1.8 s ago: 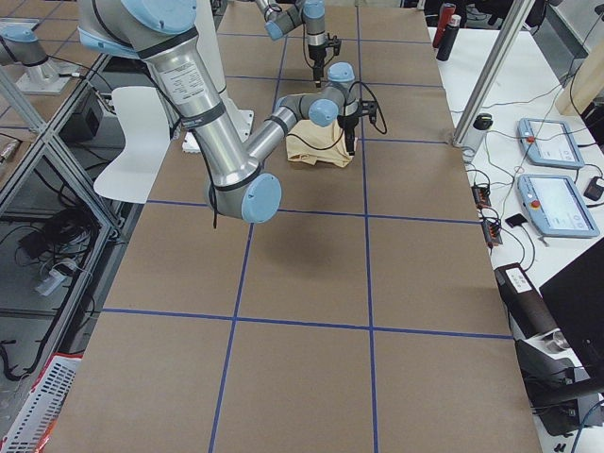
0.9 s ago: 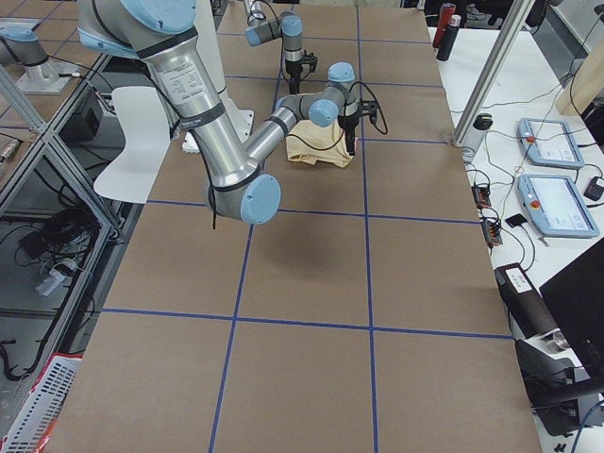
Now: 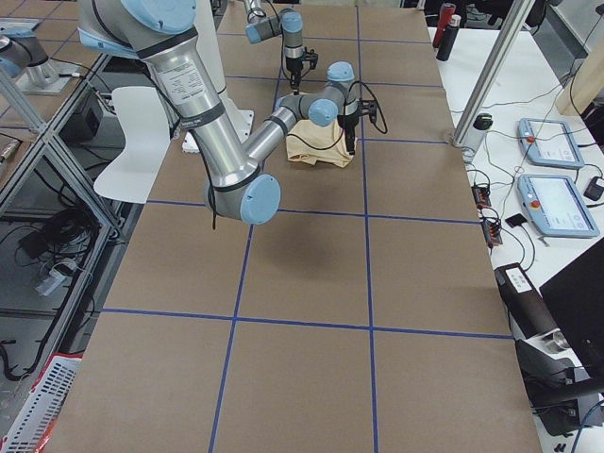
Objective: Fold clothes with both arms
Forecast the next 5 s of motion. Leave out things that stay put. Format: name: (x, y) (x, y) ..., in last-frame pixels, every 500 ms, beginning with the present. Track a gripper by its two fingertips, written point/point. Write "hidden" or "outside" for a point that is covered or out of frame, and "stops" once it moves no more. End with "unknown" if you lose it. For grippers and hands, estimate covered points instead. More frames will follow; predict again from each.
pale yellow shirt: (321, 135) (332, 125) (344, 116) (356, 113) (366, 110) (366, 110) (366, 110) (366, 110) (366, 110) (361, 116) (356, 121)
robot's left gripper: (297, 96)/(297, 96) (325, 85)/(325, 85) (369, 86)/(369, 86) (403, 86)/(403, 87) (398, 71)/(394, 80) (393, 64)/(388, 76) (393, 64)/(388, 75) stops
robot's right gripper: (352, 138)/(352, 154) (352, 137)/(352, 154) (351, 137)/(351, 154) (351, 136)/(351, 152) (352, 127)/(351, 143) (355, 122)/(352, 135) (350, 126)/(349, 134) (348, 127)/(347, 133) (347, 131)/(347, 131) (343, 134)/(343, 134) (330, 149)/(330, 149)

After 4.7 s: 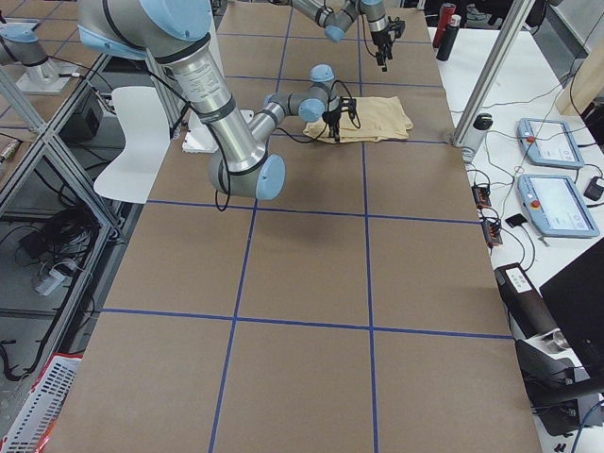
pale yellow shirt: (359, 119) (354, 123) (350, 127) stops
robot's left gripper: (390, 61)/(385, 72) (390, 61)/(385, 72) (390, 61)/(384, 72) (389, 61)/(384, 72) (389, 61)/(384, 72) (389, 61)/(384, 72) (388, 61)/(384, 72) (377, 66)/(373, 74) (334, 84)/(331, 91) (309, 101)/(307, 109) (303, 106)/(301, 114)
robot's right gripper: (337, 141)/(337, 141) (325, 150)/(325, 150) (327, 128)/(326, 137) (327, 129)/(327, 137) (326, 136)/(326, 138) (324, 147)/(324, 147) (324, 156)/(324, 158) (327, 141)/(329, 153) stops

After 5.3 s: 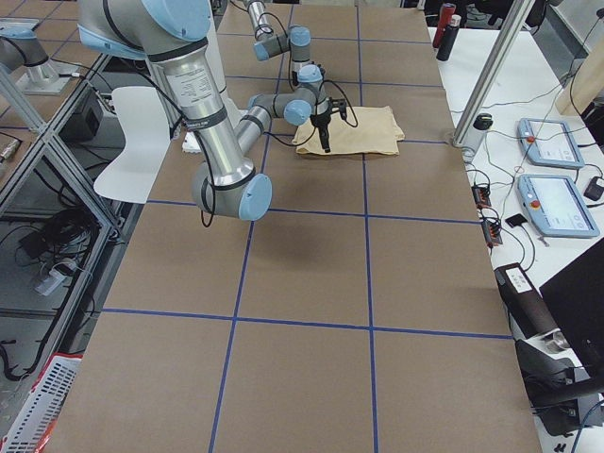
pale yellow shirt: (348, 130) (348, 130) (348, 130) (349, 130) (349, 130) (349, 130) (348, 130) (347, 130) (328, 131) (317, 133) (320, 134)
robot's left gripper: (302, 108)/(301, 115) (301, 112)/(301, 113) (301, 112)/(301, 112) (301, 111)/(301, 112) (301, 111)/(301, 112) (301, 111)/(301, 112) (301, 111)/(301, 111) (301, 110)/(301, 110) (291, 97)/(291, 98) (274, 87)/(274, 87) (287, 93)/(287, 93)
robot's right gripper: (326, 137)/(328, 152) (326, 137)/(327, 152) (321, 136)/(320, 152) (312, 135)/(306, 149) (312, 138)/(305, 149) (312, 139)/(306, 148) (309, 142)/(308, 143) (307, 138)/(307, 139) (291, 127)/(290, 128) (275, 118)/(275, 119) (295, 124)/(294, 125)

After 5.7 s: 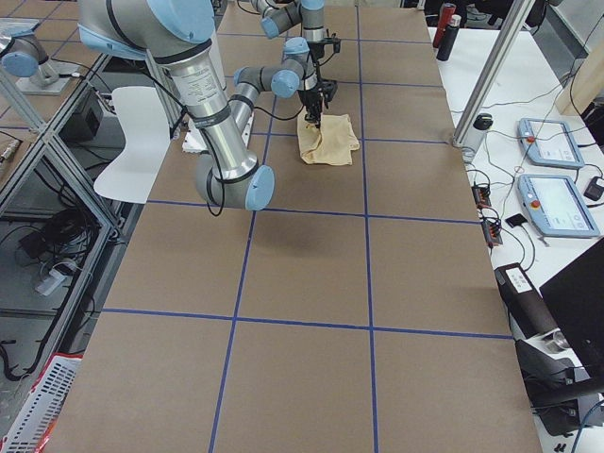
robot's left gripper: (316, 92)/(316, 92) (333, 98)/(333, 98) (339, 103)/(339, 103) (345, 97)/(345, 104) (352, 80)/(348, 89) (352, 78)/(349, 87) (353, 77)/(349, 86) (352, 77)/(348, 86) (351, 71)/(347, 80) (354, 44)/(347, 54) (363, 7)/(354, 18)
robot's right gripper: (319, 127)/(319, 128) (334, 132)/(333, 134) (346, 139)/(346, 140) (351, 125)/(348, 137) (336, 118)/(332, 132) (334, 129)/(333, 135) (362, 136)/(361, 141) (373, 132)/(374, 139) (376, 129)/(376, 143) (371, 152)/(374, 169) (358, 196)/(366, 217)

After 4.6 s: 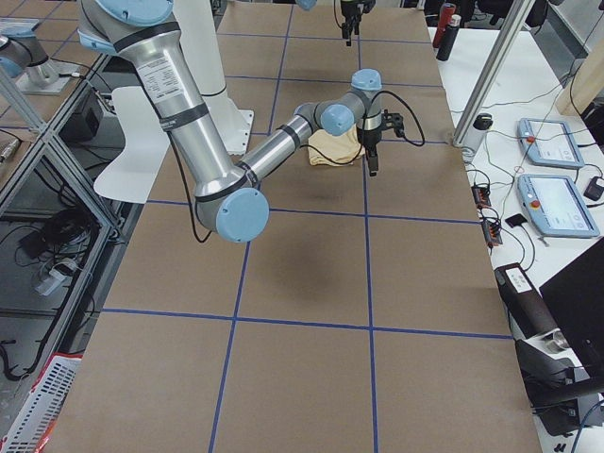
robot's left gripper: (356, 37)/(349, 47) (362, 0)/(353, 12) outside outside outside stops
robot's right gripper: (368, 158)/(373, 176) (354, 208)/(363, 230) (324, 258)/(333, 287) (305, 276)/(310, 308) stops

